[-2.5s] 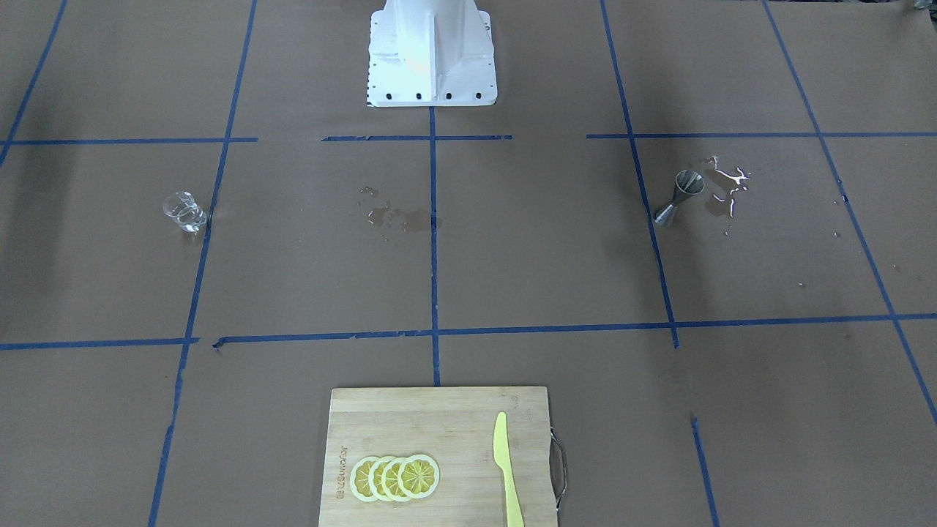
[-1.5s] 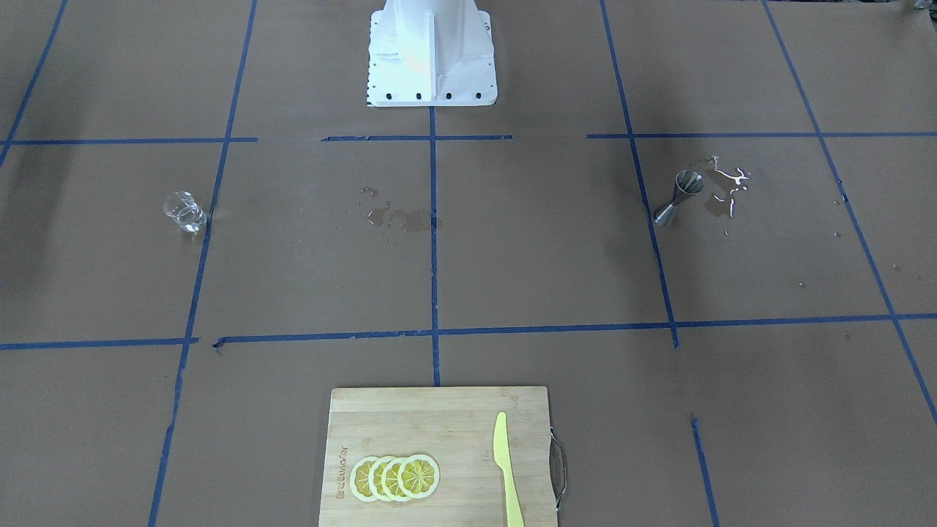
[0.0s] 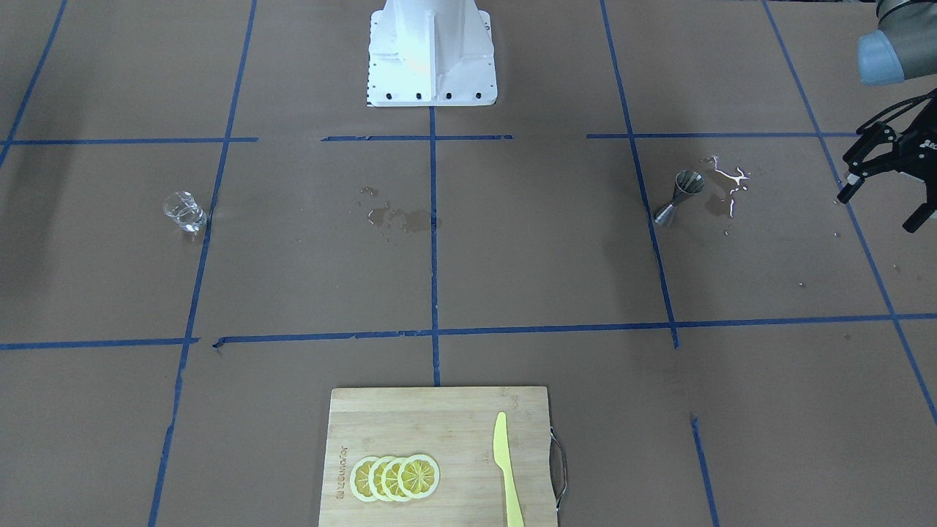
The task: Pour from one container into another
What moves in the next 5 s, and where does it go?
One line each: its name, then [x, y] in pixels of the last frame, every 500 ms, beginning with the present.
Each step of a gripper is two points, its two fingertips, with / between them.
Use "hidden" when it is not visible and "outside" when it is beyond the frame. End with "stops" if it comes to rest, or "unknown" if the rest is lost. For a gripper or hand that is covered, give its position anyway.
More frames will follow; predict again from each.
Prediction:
robot's left gripper: [905, 230]/[844, 203] [829, 220]/[771, 197] [787, 201]/[733, 183] [749, 191]/[697, 176] [731, 177]/[680, 164] [723, 170]/[674, 158] [723, 172]/[674, 162] [713, 178]/[665, 169] [712, 186]/[664, 179] [708, 192]/[660, 185] [700, 195]/[652, 189]

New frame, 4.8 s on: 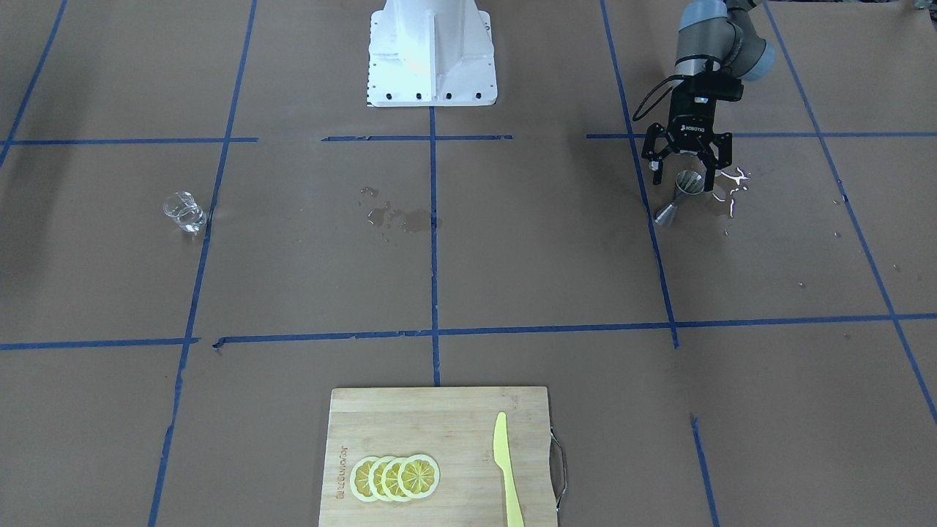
steel jigger: [679, 196] [679, 196] [679, 196] [679, 196] [679, 196] [679, 196] [662, 194] [646, 192] [613, 196] [578, 201] [566, 201]
robot's left gripper: [706, 193]/[658, 187] [690, 199]/[643, 193] [699, 204]/[652, 199] [707, 211]/[658, 206] [699, 214]/[655, 209] [685, 217]/[661, 214] [681, 217]/[671, 215] [656, 216]/[645, 213] [615, 219]/[603, 216] [576, 225]/[564, 222] [563, 224]/[551, 220]
robot's right gripper: outside outside outside outside outside outside outside outside outside [49, 204]/outside [190, 191]/[143, 213]

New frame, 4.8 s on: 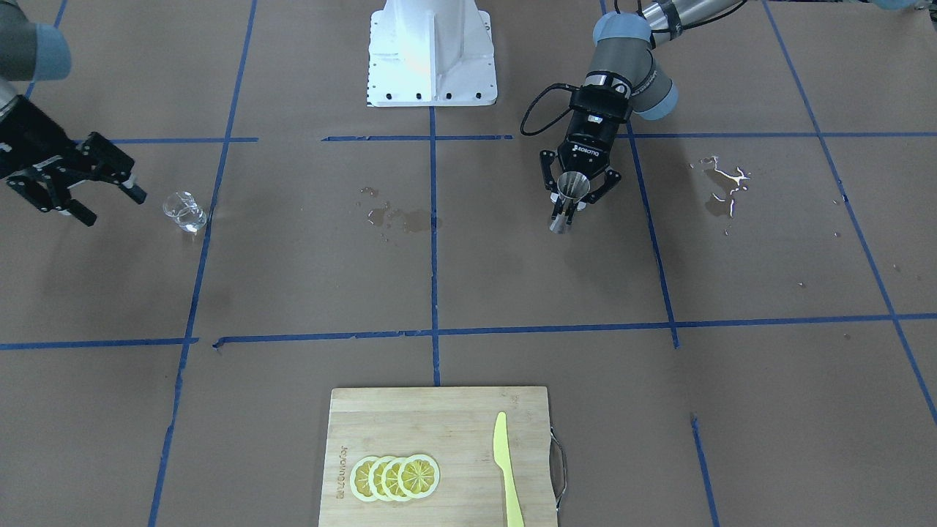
robot's right gripper: [142, 202]/[95, 223] [248, 178]/[198, 198] [261, 165]/[207, 176] [226, 168]/[176, 175] [208, 183]/[160, 189] [204, 192]/[154, 195] [205, 198]/[154, 200] [210, 203]/[158, 203] [219, 207]/[168, 208] [212, 216]/[160, 214] [215, 217]/[163, 216]

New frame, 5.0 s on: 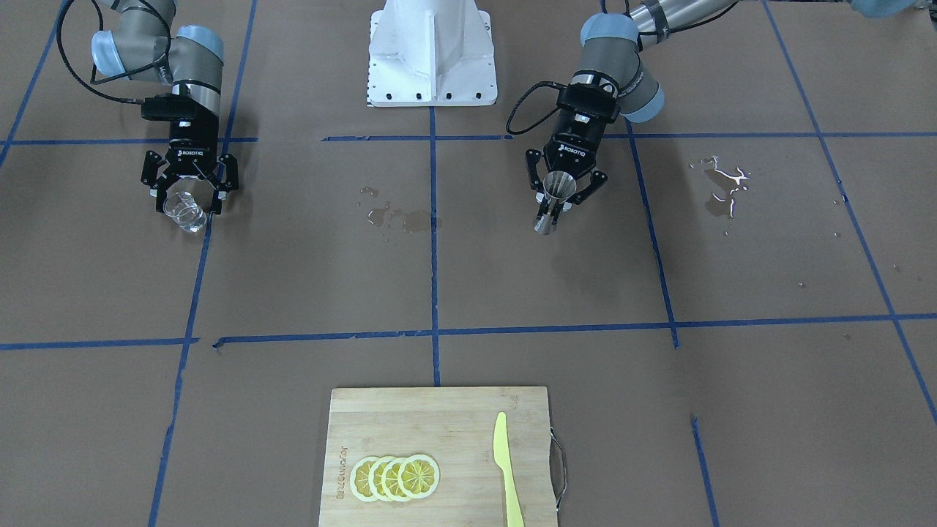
steel jigger: [553, 201] [553, 202] [554, 202] [555, 202] [555, 201] [556, 201] [554, 199] [538, 188] [523, 178] [499, 177] [473, 178]
small clear glass cup: [184, 212] [184, 212] [184, 212] [185, 211] [196, 199] [207, 187] [225, 174] [273, 156] [322, 138] [341, 140] [354, 147]
robot's left gripper: [553, 226]/[541, 222] [553, 226]/[541, 222] [554, 227]/[542, 223] [554, 227]/[542, 223] [554, 226]/[541, 222] [556, 227]/[544, 223] [559, 225]/[547, 221] [564, 223]/[552, 220] [527, 201]/[515, 196] [490, 212]/[480, 206] [475, 210]/[466, 203]
robot's right gripper: [215, 217]/[163, 216] [214, 220]/[162, 218] [213, 223]/[163, 221] [208, 226]/[163, 224] [200, 230]/[172, 229] [214, 222]/[184, 221] [242, 193]/[210, 194] [300, 171]/[267, 175] [343, 152]/[310, 158] [390, 136]/[358, 143] [404, 140]/[371, 145]

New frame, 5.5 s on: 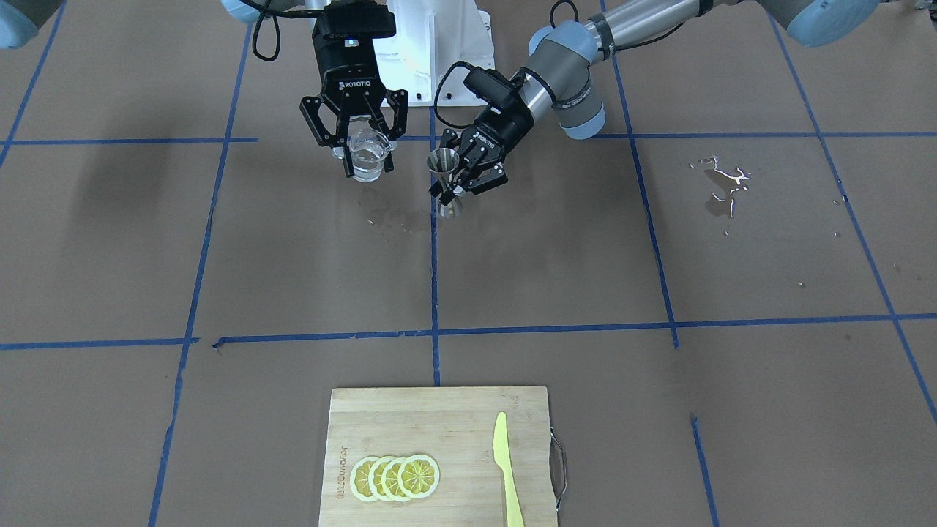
steel jigger: [445, 180] [425, 183] [422, 195] [415, 198] [408, 200] [401, 202] [401, 202] [399, 203] stops
robot's left gripper: [439, 204]/[431, 197] [414, 205]/[406, 198] [415, 220]/[406, 213] [404, 224]/[396, 216] [399, 226]/[390, 219] [396, 226]/[388, 219] [396, 227]/[387, 220] [395, 227]/[387, 220] [392, 228]/[384, 220] stops

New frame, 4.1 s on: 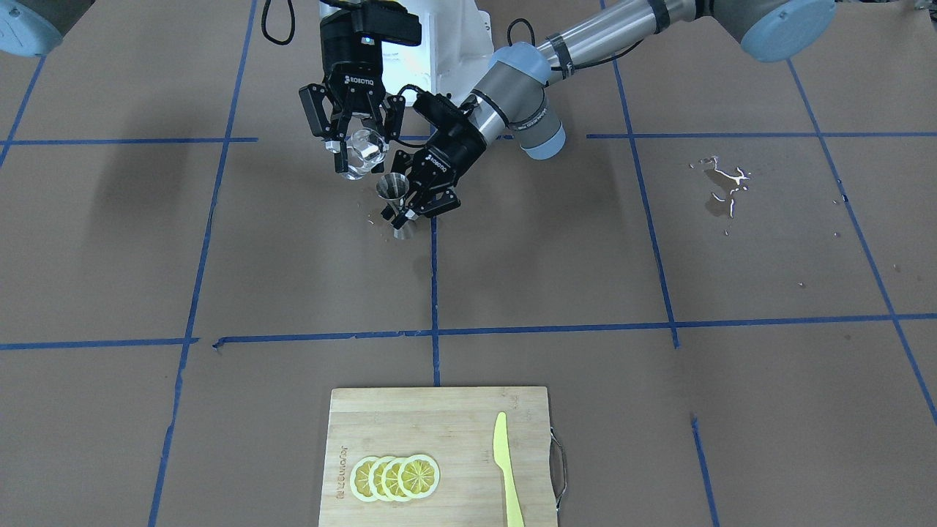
robot's right gripper: [377, 173]/[345, 172] [375, 174]/[343, 172] [373, 174]/[343, 172] [369, 176]/[340, 173] [367, 174]/[340, 170] [366, 173]/[340, 168] [364, 173]/[339, 168] [363, 174]/[338, 168] [360, 174]/[335, 167] stops

